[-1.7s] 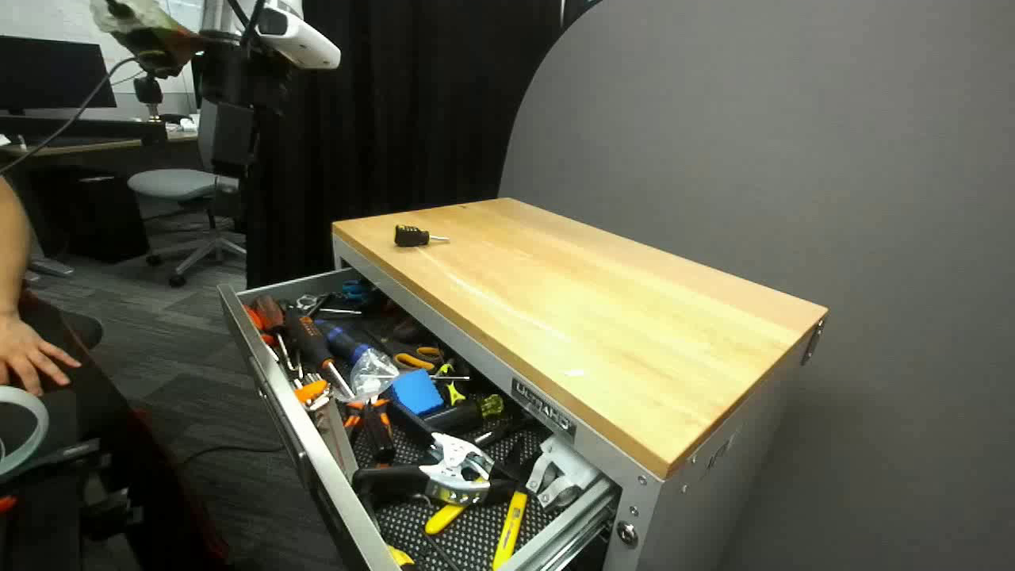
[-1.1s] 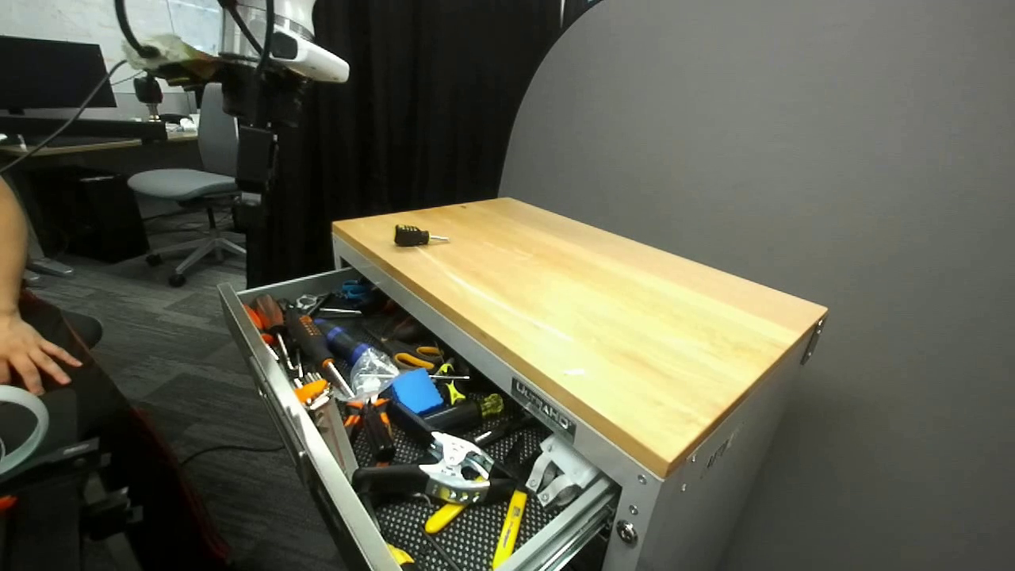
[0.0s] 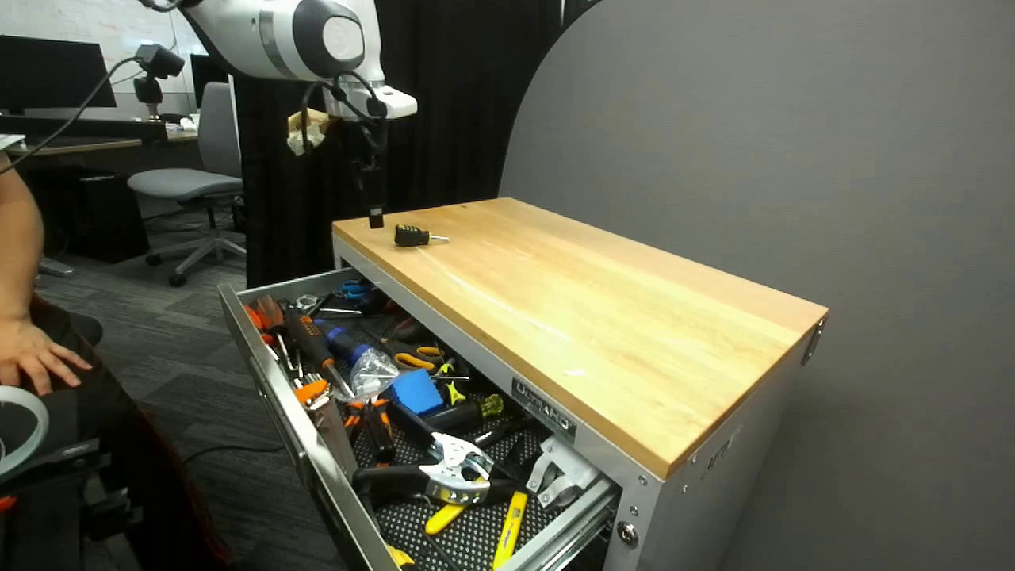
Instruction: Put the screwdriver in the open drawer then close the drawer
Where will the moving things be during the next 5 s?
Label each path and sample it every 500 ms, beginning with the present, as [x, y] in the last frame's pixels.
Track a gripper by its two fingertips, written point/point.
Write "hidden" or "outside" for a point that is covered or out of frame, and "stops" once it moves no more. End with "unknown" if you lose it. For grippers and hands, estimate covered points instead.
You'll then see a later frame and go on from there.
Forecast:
stubby black screwdriver: [417, 236] [420, 236] [424, 235] [427, 235] [425, 235] [424, 236] [417, 236] [392, 235] [369, 246] [340, 275] [325, 295]
gripper: [379, 228]/[370, 211] [404, 238]/[392, 225] [421, 229]/[405, 222] [437, 223]/[419, 220] [442, 227]/[424, 228] [445, 236]/[436, 237] [439, 239]/[435, 240] [415, 233]/[413, 234] [386, 253]/[387, 251] [351, 284]/[356, 280] [337, 306]/[343, 299]

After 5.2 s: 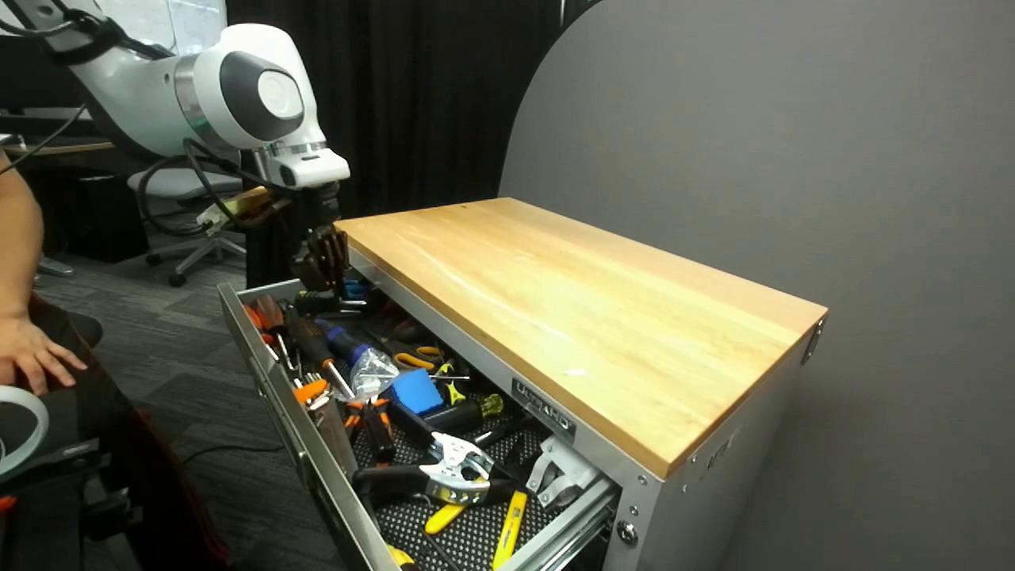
gripper: [336, 310]/[342, 303] [338, 319]/[343, 311] [338, 320]/[347, 308] [311, 317]/[330, 295] [288, 284]/[297, 271] [281, 318]/[283, 301] [266, 366]/[275, 343] [274, 382]/[291, 351] [243, 411]/[270, 372] [240, 426]/[256, 404] [245, 436]/[247, 433]

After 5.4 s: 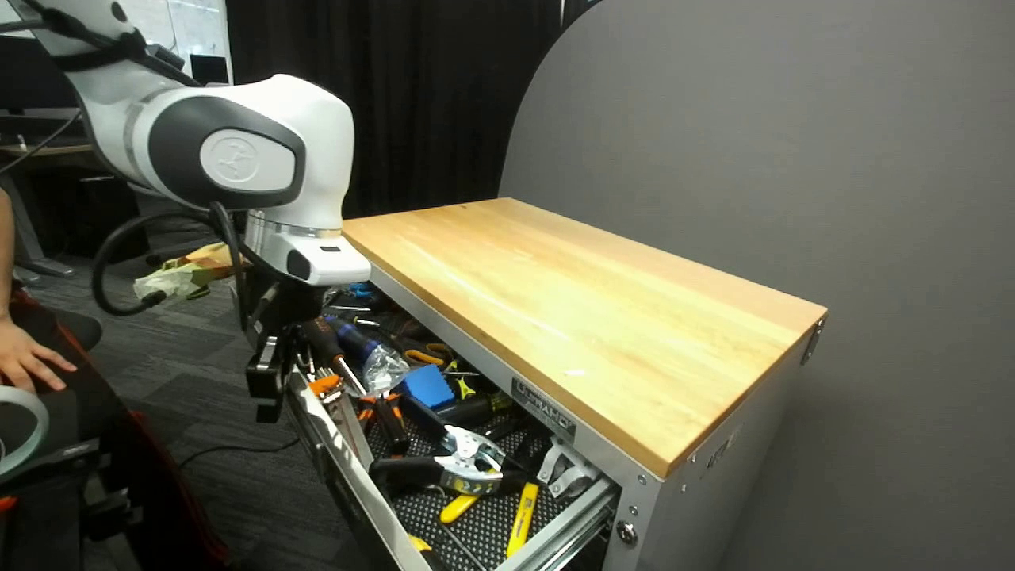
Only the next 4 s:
metal tool drawer with black front: [416, 411] [457, 396] [487, 386] [512, 377] stops
gripper: [268, 422]/[270, 417] [318, 386]/[319, 383] [361, 368]/[361, 365] [397, 355]/[397, 351] [395, 340]/[395, 337] [361, 282]/[360, 280] [316, 228]/[311, 222] [314, 194]/[290, 179] [322, 172]/[292, 155]

